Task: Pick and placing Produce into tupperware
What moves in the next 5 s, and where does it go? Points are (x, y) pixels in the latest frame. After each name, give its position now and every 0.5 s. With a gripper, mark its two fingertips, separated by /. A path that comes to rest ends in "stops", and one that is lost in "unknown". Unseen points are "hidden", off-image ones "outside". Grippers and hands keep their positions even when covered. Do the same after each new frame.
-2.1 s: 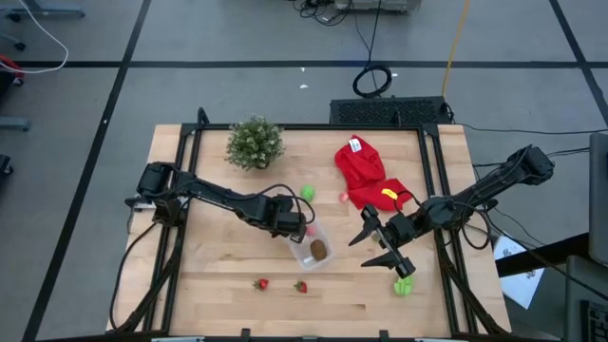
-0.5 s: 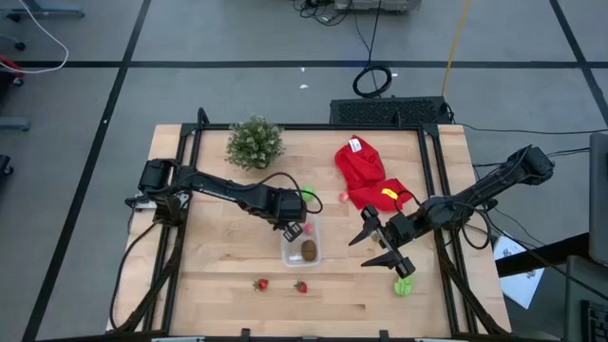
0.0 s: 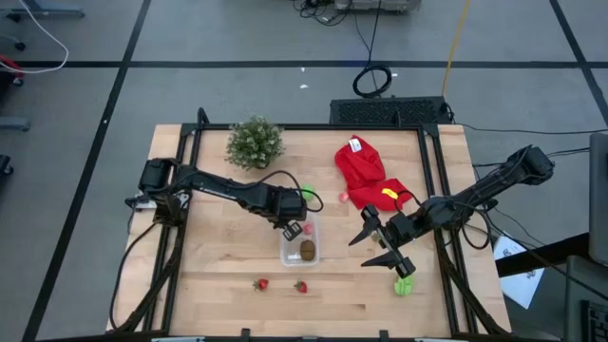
robot's left gripper: (285, 216)/(285, 217) (284, 214)/(287, 218) (283, 212)/(288, 219) (278, 208)/(285, 216) (261, 255)/(268, 264) (259, 281)/(266, 289) (257, 282)/(264, 291) (257, 277)/(264, 285) (259, 281)/(267, 289) stops
robot's right gripper: (361, 264)/(350, 245) (361, 264)/(350, 245) (361, 264)/(350, 245) (360, 264)/(349, 245) (348, 250)/(340, 232) stops

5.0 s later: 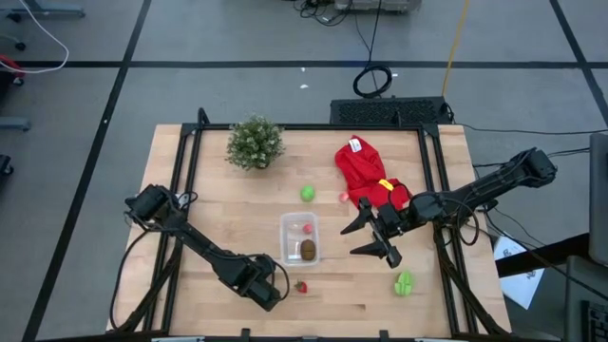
robot's left gripper: (260, 284)/(265, 289) (262, 280)/(267, 286) (270, 259)/(275, 266) (289, 224)/(294, 232) (292, 227)/(296, 234) (291, 230)/(295, 237) (290, 228)/(297, 239) (294, 224)/(303, 237) (271, 213)/(280, 228) (242, 196)/(254, 210) (240, 184)/(251, 199)
robot's right gripper: (350, 251)/(341, 234) (350, 251)/(341, 233) (350, 251)/(341, 233) (349, 251)/(341, 233) (350, 251)/(342, 233) (352, 249)/(343, 231) (352, 249)/(343, 231) (354, 248)/(344, 230) (353, 234)/(347, 216) (338, 205)/(339, 191) (318, 192)/(321, 180)

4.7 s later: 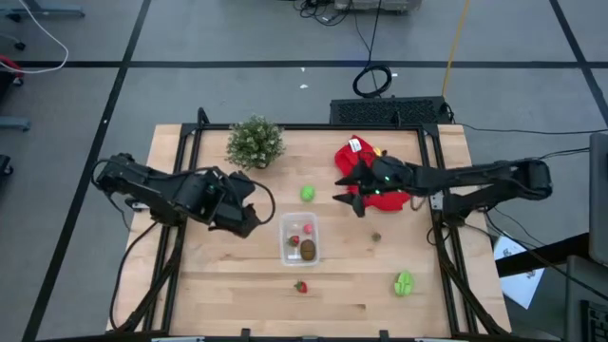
robot's right gripper: (332, 196)/(334, 184) (310, 192)/(313, 180) (309, 194)/(313, 182) (306, 189)/(309, 178) (306, 195)/(308, 183) (284, 176)/(285, 161) (290, 184)/(291, 170) (308, 198)/(309, 184) stops

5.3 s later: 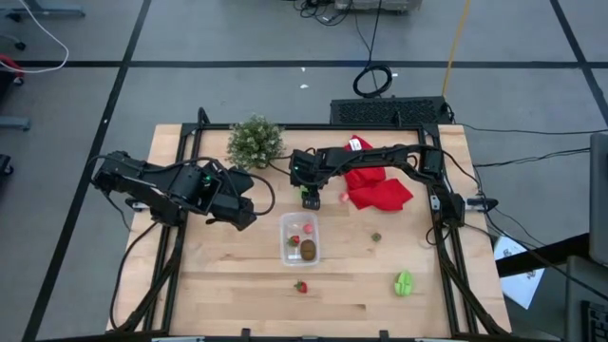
round green fruit: (306, 192) (307, 183) (305, 185) (302, 211) (299, 227) stops
robot's right gripper: (304, 197)/(305, 186) (304, 189)/(306, 178) (304, 192)/(306, 180) (299, 234)/(299, 220) (299, 238)/(300, 226) (298, 239)/(298, 224) (302, 235)/(302, 220) (339, 218)/(342, 203) (349, 208)/(353, 194) (349, 202)/(353, 188) (345, 199)/(349, 186)

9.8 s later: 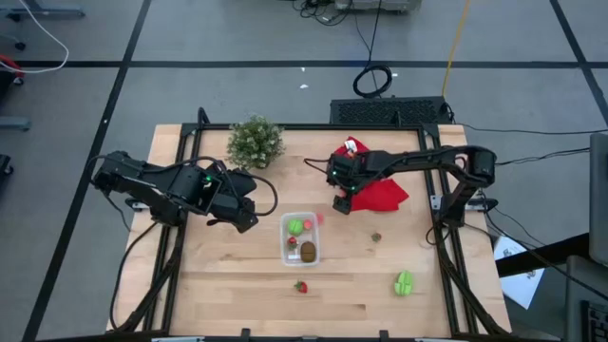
small pink fruit: (319, 219) (319, 219) (319, 219) (317, 215) (315, 212) (313, 209) stops
robot's right gripper: (337, 204)/(342, 189) (331, 210)/(335, 194) (326, 219)/(329, 203) (320, 218)/(323, 201) (320, 220)/(323, 204) (315, 213)/(318, 197) (314, 212)/(316, 195) stops

